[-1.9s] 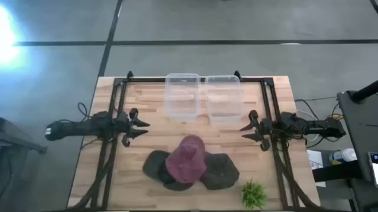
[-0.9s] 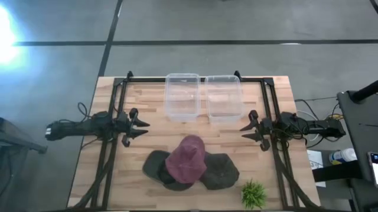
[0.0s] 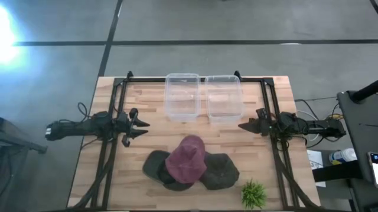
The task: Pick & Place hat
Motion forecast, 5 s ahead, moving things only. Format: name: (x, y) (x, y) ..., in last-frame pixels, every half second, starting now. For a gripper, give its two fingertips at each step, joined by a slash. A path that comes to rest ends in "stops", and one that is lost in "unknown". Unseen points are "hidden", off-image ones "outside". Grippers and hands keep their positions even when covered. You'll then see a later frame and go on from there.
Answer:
dark grey baseball cap: (213, 171) (213, 171) (213, 171) (212, 170) (212, 170) (225, 147) (234, 99) (241, 76) (226, 97) (221, 100) (220, 102)
maroon baseball cap: (187, 160) (187, 160) (187, 160) (187, 159) (187, 159) (187, 152) (188, 148) stops
robot's left gripper: (148, 126)/(147, 131) (148, 126)/(147, 131) (148, 126)/(147, 131) (148, 126)/(147, 131) (148, 126)/(147, 131) (148, 124)/(147, 130) (148, 124)/(147, 130) (148, 124)/(147, 130) (148, 125)/(146, 129) (148, 127)/(146, 127) (144, 111)/(140, 111)
robot's right gripper: (240, 126)/(239, 125) (236, 136)/(236, 136) (234, 162)/(237, 161) (226, 168)/(235, 165) (227, 170)/(230, 169) (230, 149)/(230, 149) (243, 91)/(243, 91) (239, 70)/(239, 70) (226, 90)/(226, 90) (214, 99)/(219, 95) (226, 100)/(234, 94)

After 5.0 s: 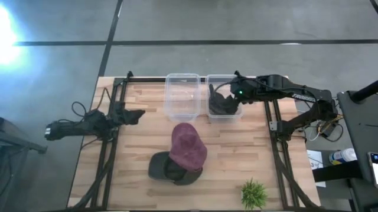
maroon baseball cap: (188, 147) (188, 147) (188, 147) (188, 147) (189, 148) (185, 108) (181, 101) (179, 97) (180, 99) stops
robot's left gripper: (144, 111)/(140, 111) (160, 134)/(161, 136) (173, 145)/(177, 146) (173, 151)/(180, 154) (179, 156)/(181, 157) (177, 114)/(177, 114) (173, 92)/(173, 92) (184, 114)/(184, 114) (175, 101)/(180, 106) (187, 174)/(187, 183) (184, 188)/(184, 196)
robot's right gripper: (226, 100)/(234, 94) (243, 106)/(251, 100) (253, 102)/(261, 96) (250, 105)/(257, 98) (246, 106)/(252, 99) (246, 105)/(252, 99) (246, 104)/(252, 98) (246, 104)/(252, 98) (246, 107)/(252, 100) (241, 116)/(245, 108) (242, 119)/(246, 111)

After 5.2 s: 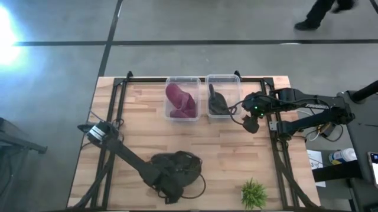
dark grey baseball cap: (220, 103) (220, 103) (220, 103) (220, 103) (220, 103) (219, 105) (218, 109) (218, 111) (217, 112) (217, 109) (217, 107)
black baseball cap: (176, 168) (175, 162) (184, 150) (197, 126) (210, 91) (224, 93) (223, 99) (223, 101) (224, 103) (224, 100) (223, 98)
clear plastic bin: (224, 98) (224, 98) (224, 98) (224, 98) (224, 98) (224, 99) (224, 103) (223, 105) (223, 107) (222, 103) (222, 100)
robot's left gripper: (181, 185)/(181, 191) (180, 180)/(181, 184) (193, 175)/(193, 175) (208, 130)/(208, 130) (220, 72)/(220, 72) (234, 80)/(234, 80) (227, 92)/(229, 93) (221, 91)/(225, 95) (193, 108)/(196, 114) (174, 132)/(177, 138) (164, 115)/(167, 120)
robot's right gripper: (242, 119)/(246, 111) (242, 119)/(245, 111) (240, 136)/(238, 128) (230, 127)/(228, 119) (255, 97)/(257, 90) (261, 96)/(264, 89) (257, 101)/(260, 94) (249, 107)/(252, 102) (237, 133)/(239, 129) (223, 130)/(227, 128) (229, 125)/(231, 120)

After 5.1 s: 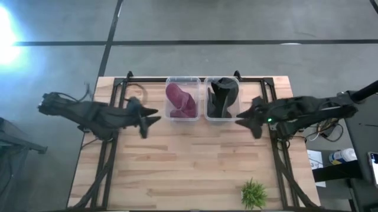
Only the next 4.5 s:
robot's left gripper: (161, 112)/(164, 117) (161, 117)/(159, 123) (150, 124)/(147, 128) (150, 127)/(147, 131) (146, 130)/(143, 137) stops
robot's right gripper: (234, 123)/(236, 118) (244, 120)/(244, 115) (243, 121)/(243, 117) (239, 126)/(240, 121) (238, 126)/(239, 122) (238, 126)/(239, 122) (247, 141)/(244, 134) (242, 138)/(239, 131) stops

